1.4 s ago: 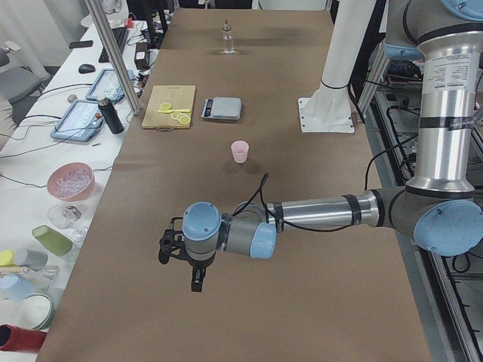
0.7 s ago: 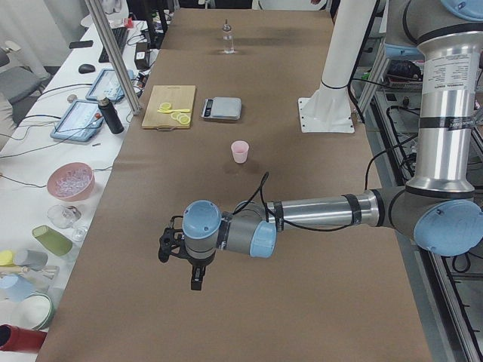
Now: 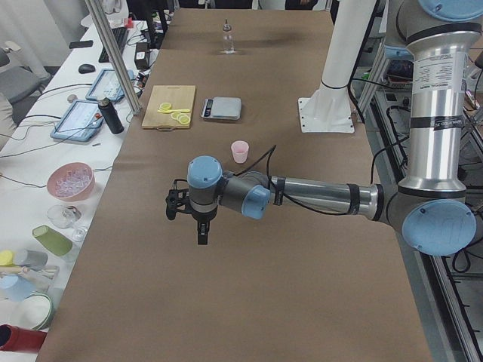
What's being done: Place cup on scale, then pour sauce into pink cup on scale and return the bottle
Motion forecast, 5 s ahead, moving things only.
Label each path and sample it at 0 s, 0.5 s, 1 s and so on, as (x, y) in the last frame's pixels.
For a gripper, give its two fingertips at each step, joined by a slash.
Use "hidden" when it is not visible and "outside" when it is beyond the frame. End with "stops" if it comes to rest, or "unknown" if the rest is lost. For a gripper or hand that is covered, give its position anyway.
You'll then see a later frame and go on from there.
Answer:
pink cup: (240, 152) (240, 152) (240, 152) (240, 152) (240, 152) (240, 152) (240, 152) (240, 152) (241, 152) (242, 152) (241, 140)
robot's left gripper: (203, 240)/(205, 215) (214, 206)/(211, 184) (219, 174)/(214, 156) (229, 156)/(223, 141) (237, 156)/(232, 141) (242, 161)/(237, 146) (244, 163)/(239, 150) (247, 164)/(243, 151) (248, 161)/(245, 151) (246, 156)/(245, 155) (247, 148)/(247, 147)
robot's right gripper: outside (237, 9)/(242, 4) (240, 17)/(244, 11) (244, 19)/(247, 12) (236, 17)/(239, 10) (236, 22)/(239, 16) (236, 22)/(239, 17) (237, 24)/(239, 19) (237, 30)/(238, 22) (236, 33)/(237, 24) (234, 37)/(233, 29)

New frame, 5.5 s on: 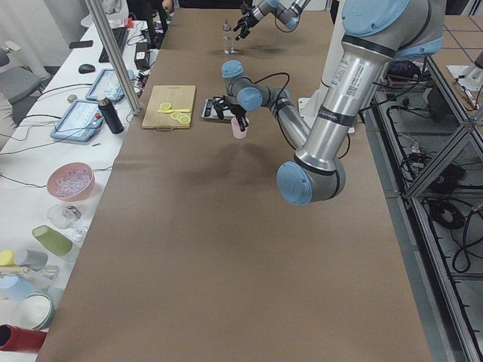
pink cup: (239, 127) (234, 120) (224, 106) (218, 98) (218, 97) (221, 97) (225, 97) stops
robot's left gripper: (243, 131)/(243, 131) (233, 116)/(233, 116) (226, 103)/(226, 103) (223, 100)/(223, 100) (226, 96)/(226, 96) (231, 94)/(231, 94) (231, 97)/(231, 96) (234, 97)/(229, 92) (236, 95)/(227, 85) (230, 108)/(228, 94) (214, 129)/(214, 115)
robot's right gripper: (235, 39)/(234, 31) (234, 40)/(232, 31) (233, 41)/(231, 32) (233, 42)/(230, 34) (232, 41)/(230, 32) (229, 40)/(226, 32) stops

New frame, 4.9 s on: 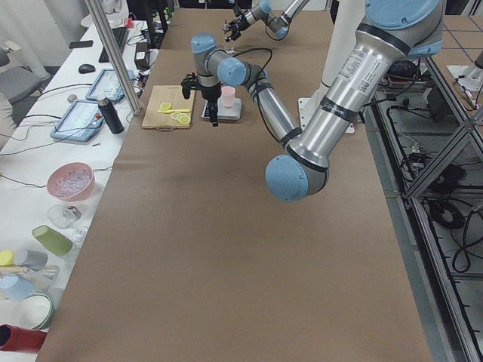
clear glass sauce bottle: (228, 39) (228, 39) (228, 39) (228, 39) (225, 35) (216, 30) (208, 31) (209, 38) (209, 44) (213, 54) (217, 64)
robot's left gripper: (216, 126)/(216, 111) (202, 157)/(205, 141) (198, 197)/(205, 177) (207, 229)/(212, 205) (222, 256)/(226, 230) (230, 268)/(233, 241) (230, 272)/(233, 245) (227, 275)/(231, 248) (222, 273)/(226, 245) (222, 275)/(225, 247) (220, 278)/(224, 250)
robot's right gripper: (225, 40)/(223, 33) (226, 41)/(224, 33) (227, 42)/(225, 34) (228, 41)/(226, 35) (224, 37)/(222, 31) (217, 32)/(214, 26) (202, 33)/(200, 25) (198, 39)/(197, 29) (206, 50)/(203, 38) (212, 60)/(208, 48) (216, 68)/(212, 57)

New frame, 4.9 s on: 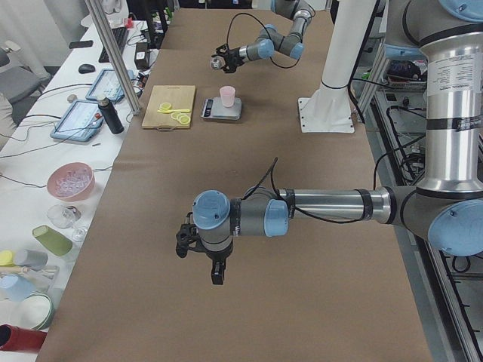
clear glass sauce bottle: (217, 63) (219, 65) (222, 67) (224, 68) (223, 67) (222, 66) (222, 66) (221, 66) (220, 50) (219, 37) (221, 33)
robot's right gripper: (216, 67)/(211, 56) (220, 72)/(215, 61) (223, 73)/(218, 63) (224, 73)/(219, 64) (224, 72)/(218, 63) (222, 69)/(217, 61) (221, 70)/(216, 61) (220, 71)/(215, 60) (219, 51)/(215, 39) (220, 39)/(218, 29) (223, 33)/(222, 25)

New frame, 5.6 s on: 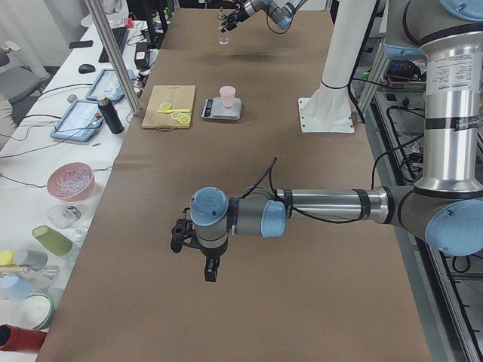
clear glass sauce bottle: (223, 29) (223, 33) (222, 37) stops
robot's right gripper: (221, 31)/(221, 25) (221, 35)/(221, 30) (220, 40)/(220, 35) (220, 42)/(221, 37) (220, 42)/(220, 37) (219, 42)/(220, 37) (219, 43)/(220, 38) (218, 43)/(219, 38) (218, 43)/(219, 36) (220, 43)/(220, 36) (226, 39)/(227, 32)

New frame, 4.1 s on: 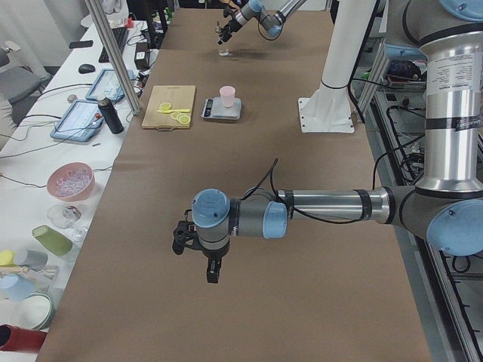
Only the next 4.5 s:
robot's right gripper: (218, 43)/(219, 36) (220, 43)/(221, 36) (228, 39)/(228, 32) (238, 34)/(238, 28) (238, 22)/(239, 16) (227, 1)/outside outside outside (224, 7)/(229, 3) (229, 9)/(233, 4)

